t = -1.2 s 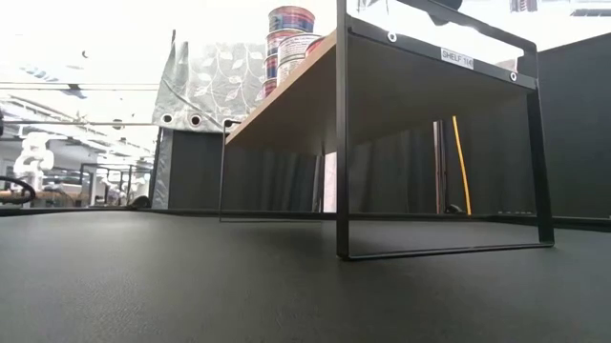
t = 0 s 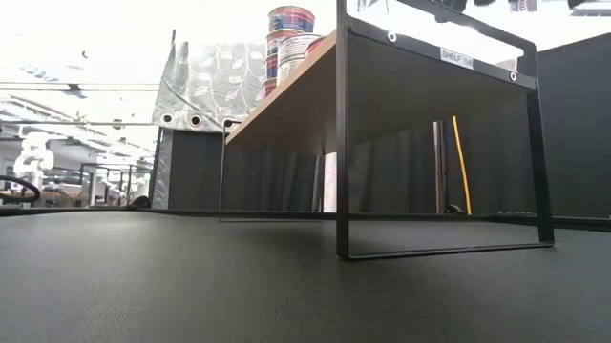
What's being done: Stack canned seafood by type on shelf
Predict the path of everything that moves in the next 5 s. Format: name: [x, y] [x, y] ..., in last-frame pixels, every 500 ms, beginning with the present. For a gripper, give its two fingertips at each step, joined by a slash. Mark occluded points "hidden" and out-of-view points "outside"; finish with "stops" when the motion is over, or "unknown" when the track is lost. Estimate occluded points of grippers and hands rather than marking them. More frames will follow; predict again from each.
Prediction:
left gripper: outside outside [185, 50]/[182, 48] [174, 52]/[171, 50] [165, 55]/[162, 53] [160, 57]/[157, 55] [156, 58]/[153, 56] [157, 58]/[154, 56] [160, 72]/[157, 70] [158, 86]/[155, 85] [152, 79]/[149, 79]
right gripper: outside outside [437, 57]/[434, 60] [456, 73]/[453, 75] [472, 83]/[469, 86] [483, 86]/[480, 89] [493, 85]/[490, 88] stops

